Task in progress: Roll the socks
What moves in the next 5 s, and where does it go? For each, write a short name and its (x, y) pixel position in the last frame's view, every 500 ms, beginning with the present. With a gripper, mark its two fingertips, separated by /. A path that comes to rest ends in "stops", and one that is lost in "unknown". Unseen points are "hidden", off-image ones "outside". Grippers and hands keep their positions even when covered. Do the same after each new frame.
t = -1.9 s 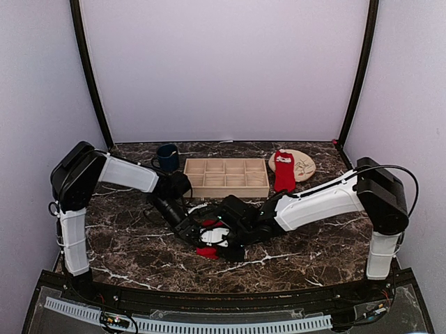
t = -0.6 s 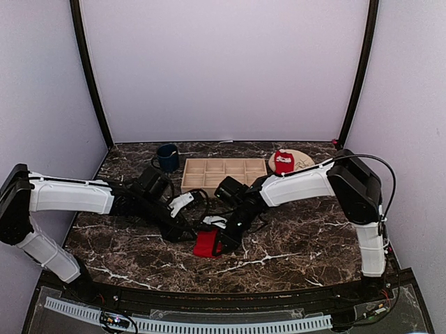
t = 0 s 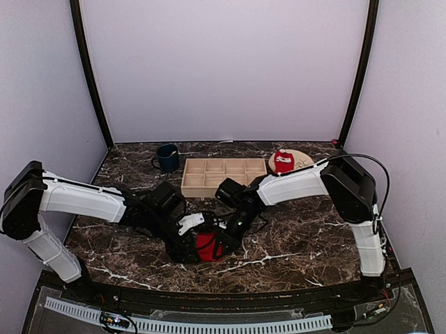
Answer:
robot's left gripper: (194, 243)/(200, 261) (199, 246)/(203, 264) (200, 245)/(204, 261) (202, 249)/(205, 267) (205, 250)/(207, 266) (205, 255)/(207, 264) (206, 257)/(207, 263) (211, 256)/(212, 260) (213, 257)/(214, 259) (213, 257)/(214, 259) (211, 259)/(211, 260)
robot's right gripper: (215, 258)/(216, 257) (217, 260)/(217, 259) (218, 260)/(219, 259) (218, 259)/(219, 258) (218, 259)/(219, 258) (219, 259)/(219, 258) (219, 259)/(219, 258) (224, 256)/(226, 254) (229, 249)/(232, 248) (236, 240)/(239, 236) (228, 250)/(231, 241)

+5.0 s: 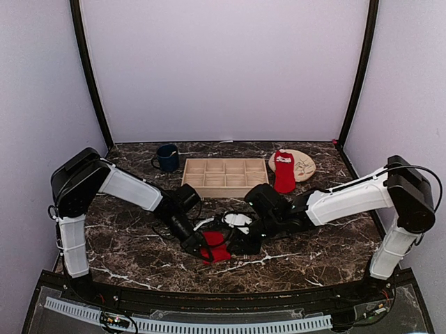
red sock: (215, 246) (213, 250) (211, 252) (211, 253) (209, 253) (209, 250) (207, 249) (206, 248) stops
robot's left gripper: (211, 259)/(211, 260) (208, 262)/(208, 262) (207, 262)/(208, 262) (207, 262)/(208, 262) (206, 262)/(207, 262) (200, 253)/(203, 254) (192, 247)/(196, 248) (183, 240)/(188, 242) (177, 223)/(182, 226) (180, 225)/(184, 230) (184, 232)/(192, 244)
robot's right gripper: (228, 250)/(231, 241) (224, 257)/(227, 244) (220, 262)/(222, 249) (219, 262)/(220, 256) (219, 261)/(219, 259) (218, 258)/(218, 256) (214, 255)/(214, 253) stops

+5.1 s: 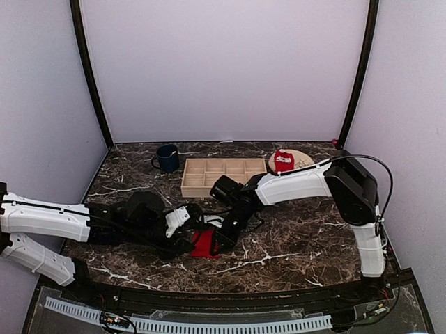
robot's left gripper: (187, 234)/(194, 247) (195, 241)/(199, 255) (198, 245)/(200, 260) (199, 248)/(201, 259) (201, 253)/(201, 254) (204, 250)/(204, 252) (204, 246)/(204, 247) (207, 251)/(207, 252) stops
robot's right gripper: (212, 254)/(213, 253) (212, 255)/(213, 255) (213, 256)/(213, 255) (213, 257)/(214, 256) (214, 257)/(214, 256) (216, 253)/(219, 251) (223, 240)/(227, 239) (228, 231)/(232, 227) (232, 245)/(237, 237) (222, 255)/(226, 244) (217, 255)/(220, 243)

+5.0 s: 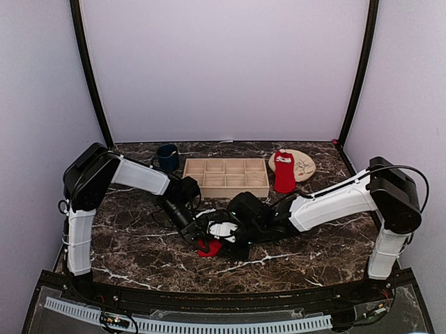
robot's left gripper: (207, 252)/(207, 252) (206, 252)/(206, 252) (203, 252)/(204, 252) (198, 247)/(201, 248) (191, 239)/(196, 242) (185, 225)/(190, 231) (189, 226)/(195, 238) (194, 236)/(198, 251) (196, 239)/(199, 253) (197, 246)/(198, 250) (200, 247)/(201, 249)
robot's right gripper: (218, 256)/(220, 244) (217, 254)/(218, 249) (214, 253)/(214, 251) (211, 253)/(212, 251) (211, 251)/(211, 250) stops

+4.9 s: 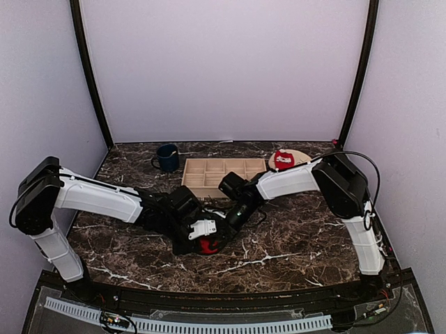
robot's left gripper: (200, 247)/(200, 249) (203, 244)/(203, 246) (204, 246)/(205, 247) (204, 251)/(204, 251) (204, 252)/(204, 252) (204, 253)/(204, 253) (203, 253)/(204, 254) (201, 252)/(203, 253) (195, 242)/(200, 246) (185, 228)/(191, 234) (177, 211)/(185, 220)
robot's right gripper: (211, 249)/(213, 248) (216, 246)/(218, 244) (222, 241)/(226, 239) (234, 239)/(239, 234) (223, 254)/(226, 242) (215, 257)/(218, 241) (214, 256)/(215, 248) (213, 253)/(213, 250) stops

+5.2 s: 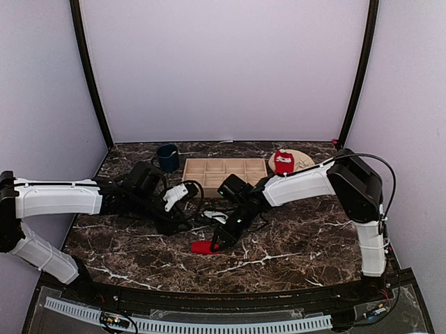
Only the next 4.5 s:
robot's left gripper: (184, 216)/(191, 228) (192, 234)/(196, 249) (201, 238)/(203, 254) (206, 241)/(207, 257) (208, 243)/(209, 256) (210, 243)/(211, 256) (211, 243)/(212, 256) (210, 242)/(212, 257) (203, 241)/(206, 258) (206, 246)/(207, 257)

